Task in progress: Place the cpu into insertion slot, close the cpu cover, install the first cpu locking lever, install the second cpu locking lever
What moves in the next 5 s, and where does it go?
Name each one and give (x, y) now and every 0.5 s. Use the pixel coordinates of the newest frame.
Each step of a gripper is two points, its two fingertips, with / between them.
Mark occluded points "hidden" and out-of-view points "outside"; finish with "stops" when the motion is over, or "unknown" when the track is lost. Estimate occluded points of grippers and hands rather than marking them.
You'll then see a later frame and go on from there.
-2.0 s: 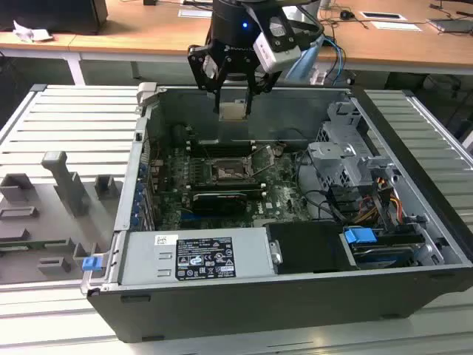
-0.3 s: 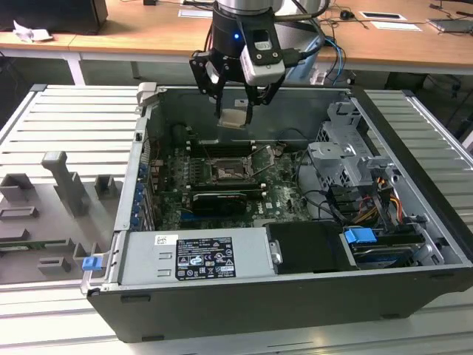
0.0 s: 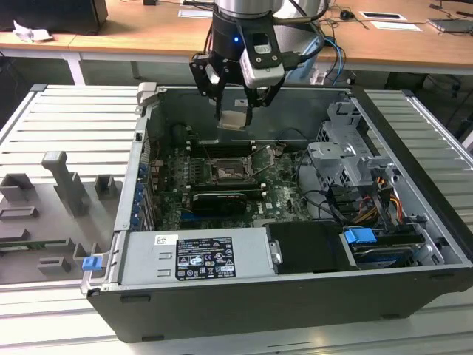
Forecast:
square silver CPU: (232, 120) (232, 125) (232, 128) (232, 129) (233, 131) (233, 133) (234, 135) (234, 136) (234, 138) stops
gripper: (246, 127)/(221, 122) (247, 132)/(223, 125) (247, 136)/(224, 127) (247, 137)/(225, 128) (247, 139)/(226, 129) (247, 142)/(228, 130) (247, 145)/(230, 132) (247, 146)/(231, 133) (246, 148)/(232, 134) (246, 150)/(234, 135) (245, 153)/(235, 138)

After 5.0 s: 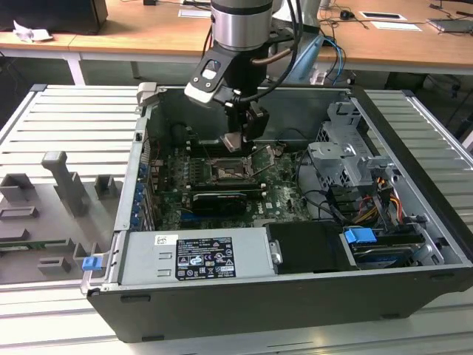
square silver CPU: (235, 141) (236, 144) (237, 146) (238, 149) (238, 151) (238, 152) (237, 154) stops
gripper: (245, 153)/(235, 138) (244, 157)/(236, 141) (243, 160)/(238, 143) (241, 163)/(240, 146) (240, 164)/(241, 147) (240, 165)/(241, 149) (241, 167)/(239, 150) (241, 167)/(237, 151) stops

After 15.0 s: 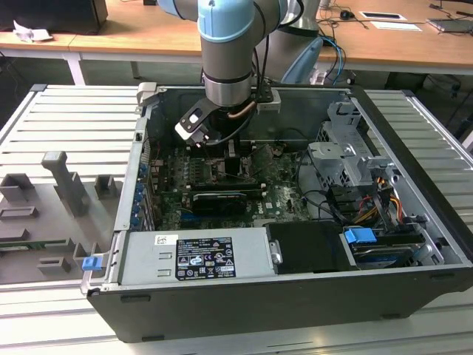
gripper: (232, 181)/(230, 163) (232, 179)/(230, 162) (232, 178)/(230, 160) (232, 174)/(231, 167) (231, 170)/(231, 170) (232, 170)/(231, 170) (232, 168)/(232, 168) (233, 168)/(233, 168) (237, 168)/(237, 168) stops

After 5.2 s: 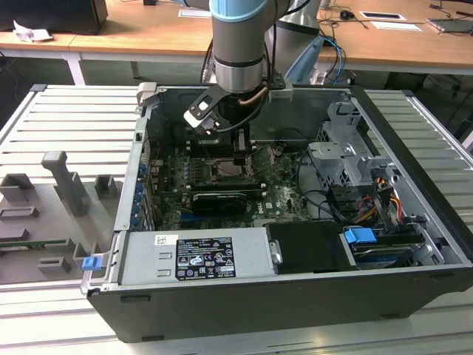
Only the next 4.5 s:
gripper: (239, 166)/(239, 166) (242, 165)/(242, 164) (243, 158)/(243, 158) (244, 155)/(244, 155) (247, 155)/(247, 155) (251, 155)/(250, 155) (252, 155)/(252, 155) (254, 155)/(254, 155) stops

